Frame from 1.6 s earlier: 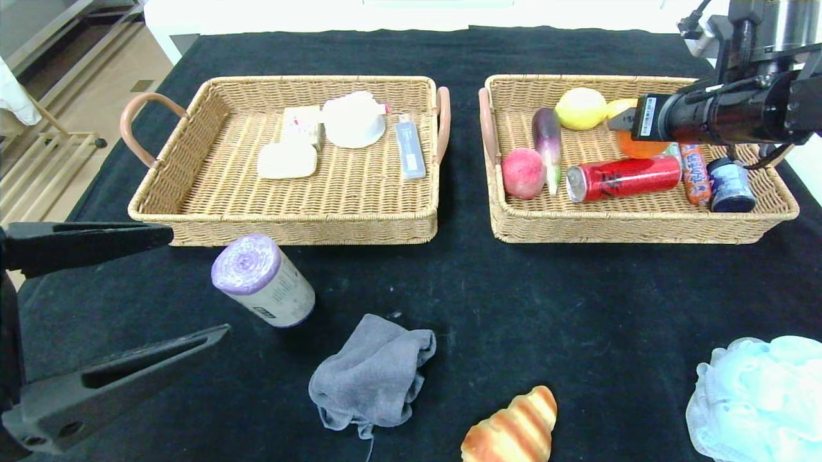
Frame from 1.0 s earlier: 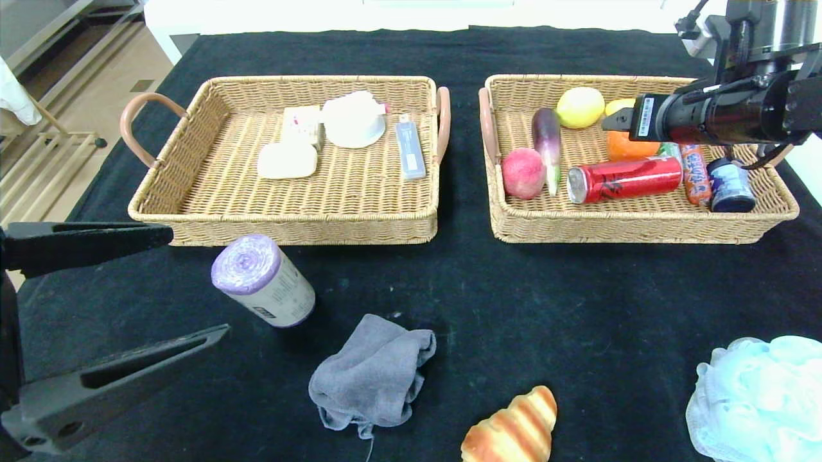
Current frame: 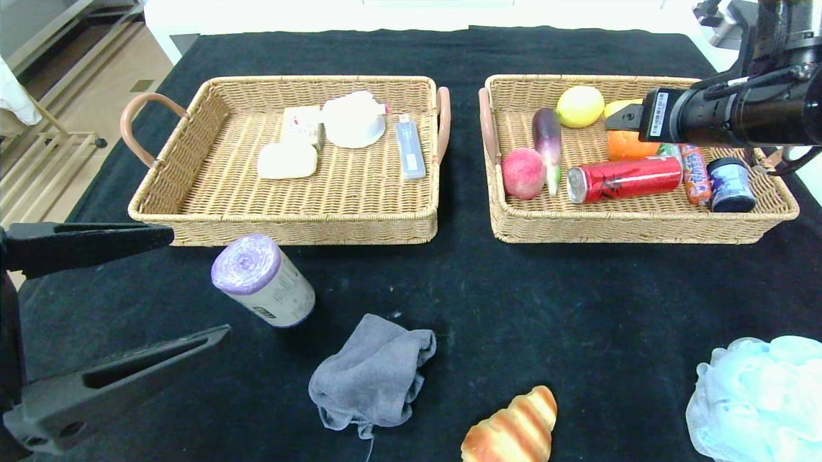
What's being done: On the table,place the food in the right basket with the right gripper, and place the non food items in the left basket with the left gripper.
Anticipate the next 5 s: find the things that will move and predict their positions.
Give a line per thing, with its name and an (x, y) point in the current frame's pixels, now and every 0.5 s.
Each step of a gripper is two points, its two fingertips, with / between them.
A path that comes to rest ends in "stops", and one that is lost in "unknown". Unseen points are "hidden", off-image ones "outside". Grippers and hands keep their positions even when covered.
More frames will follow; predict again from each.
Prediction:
right gripper: (604, 122)/(611, 137) (597, 158)/(604, 171) (590, 194)/(597, 204) (558, 255)/(567, 262) (508, 320)/(519, 320) (474, 373)/(488, 366) (459, 424)/(475, 408) (452, 450)/(477, 422) (465, 459)/(503, 417) (480, 458)/(508, 421) (489, 454)/(509, 425)

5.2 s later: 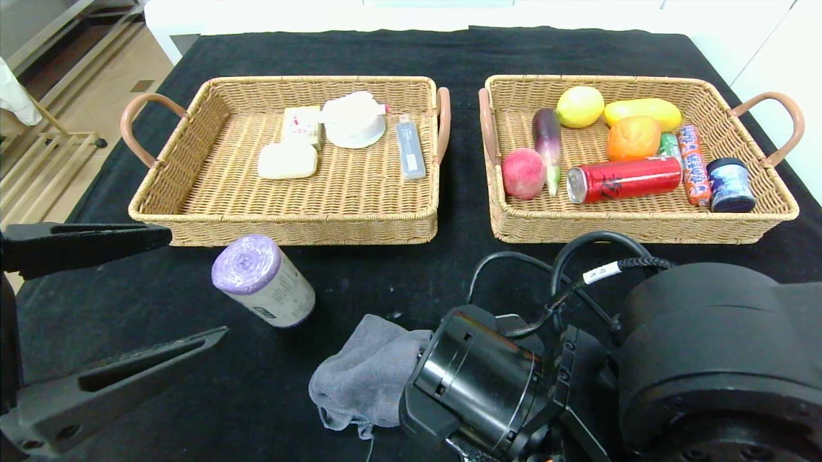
croissant: hidden hidden (522, 449) (551, 391) (581, 333) (613, 269) (640, 216) (642, 170) (648, 139) (630, 129) (615, 126)
right gripper: (491, 453)/(509, 426) (493, 451)/(511, 425) (500, 440)/(516, 417) (531, 370)/(545, 362) (563, 301)/(574, 307) (595, 238)/(603, 250) (625, 187)/(631, 200) (633, 146)/(638, 159) (646, 114)/(650, 128) (628, 104)/(634, 118) (612, 102)/(619, 116)

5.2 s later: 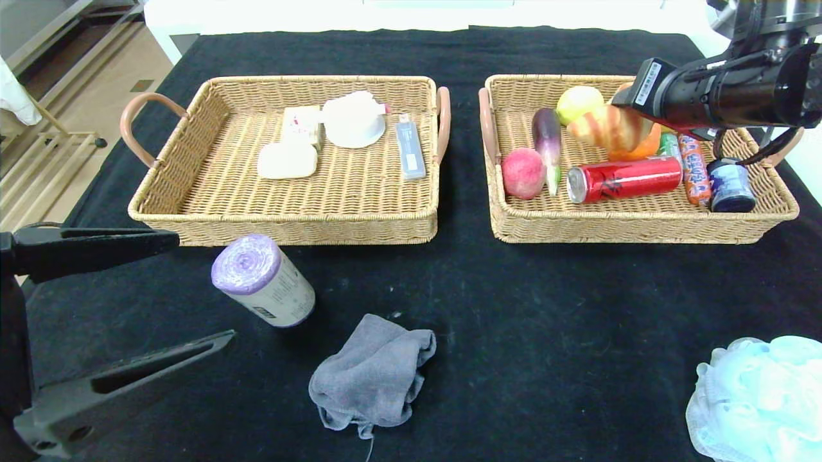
croissant: (613, 126) (611, 128) (609, 129) (604, 131) (594, 131) (584, 131) stops
right gripper: (610, 101)/(618, 116) (602, 99)/(615, 120) (598, 98)/(613, 122) (601, 101)/(615, 125) (611, 112)/(622, 133) (621, 124)/(629, 141) (662, 171)/(668, 184) (706, 220)/(709, 229) (734, 273)/(735, 287) (758, 326)/(757, 345) (744, 367)/(744, 378)

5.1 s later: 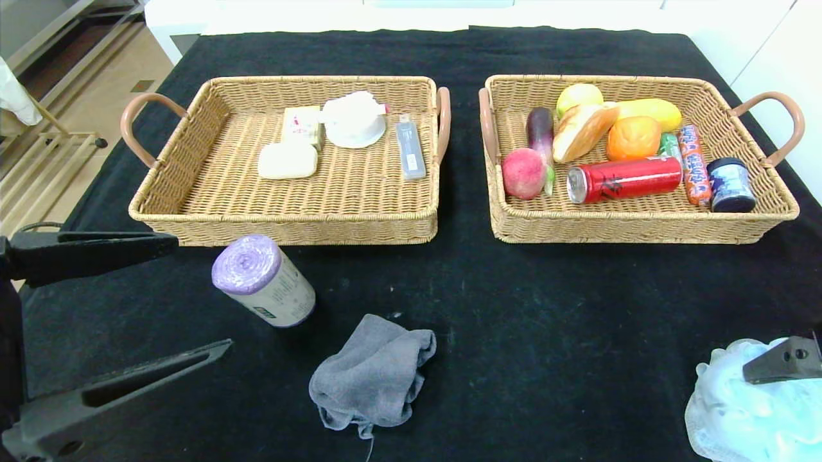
light blue bath pouf: (762, 407) (759, 412) (755, 415) (758, 416) (758, 415) (745, 396) (710, 361) (630, 345) (561, 341) (517, 334) (509, 329)
right gripper: (742, 372)/(742, 382) (708, 397)/(715, 398) (700, 404)/(710, 403) (722, 404)/(725, 405) (725, 403)/(728, 404) (719, 373)/(722, 375) (694, 329)/(696, 333) (628, 309)/(630, 312) (564, 303)/(567, 307) (520, 300)/(524, 304) (508, 298)/(512, 302)

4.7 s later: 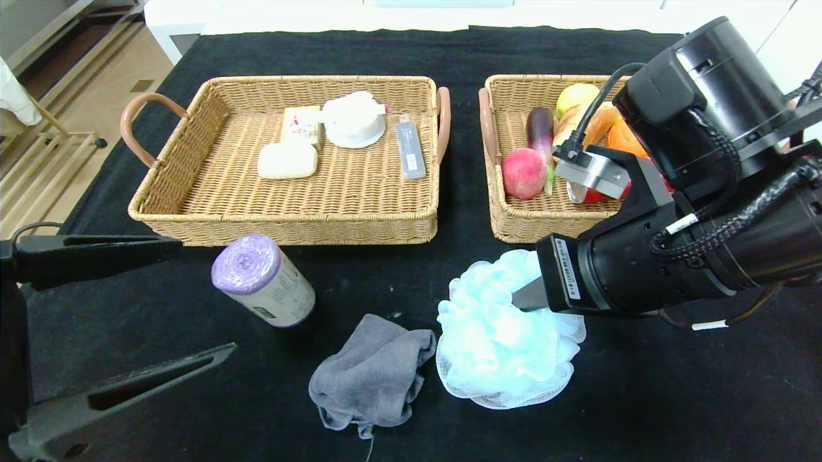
light blue bath pouf: (510, 330) (509, 327) (504, 325) (501, 323) (496, 317) (489, 312) stops
left gripper: (182, 245)/(236, 345) (182, 245)/(236, 345) (182, 245)/(236, 345) (182, 245)/(236, 345) (182, 245)/(237, 345) (185, 246)/(240, 346) (198, 252)/(251, 349) (211, 257)/(263, 352) (217, 261)/(268, 359) (212, 261)/(265, 360) (190, 267)/(250, 355)
right gripper: (511, 298)/(515, 302) (505, 298)/(509, 303) (492, 298)/(506, 302) (483, 298)/(504, 301) (509, 287)/(526, 293) (557, 276)/(569, 279) (628, 291)/(639, 265) (698, 306)/(707, 252) (737, 336)/(735, 263) (742, 354)/(739, 277) (727, 358)/(729, 284)

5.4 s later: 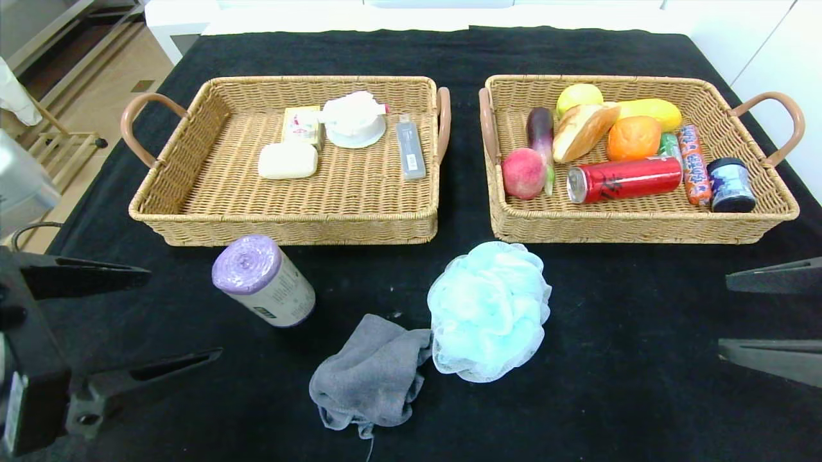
purple roll with white label: (265, 281) (265, 281) (265, 281) (265, 281) (265, 281) (264, 281) (263, 281) (266, 279) (278, 255) (296, 198) (316, 142)
left gripper: (150, 275)/(222, 352) (176, 270)/(255, 325) (207, 269)/(281, 314) (231, 262)/(297, 304) (252, 253)/(310, 294) (264, 251)/(311, 288) (269, 254)/(306, 285) (275, 253)/(304, 281) (284, 229)/(314, 258) (305, 170)/(332, 199) (327, 112)/(355, 140)
right gripper: (718, 348)/(726, 281) (712, 345)/(721, 280) (707, 343)/(717, 280) (703, 342)/(714, 280) (700, 342)/(711, 281) stops

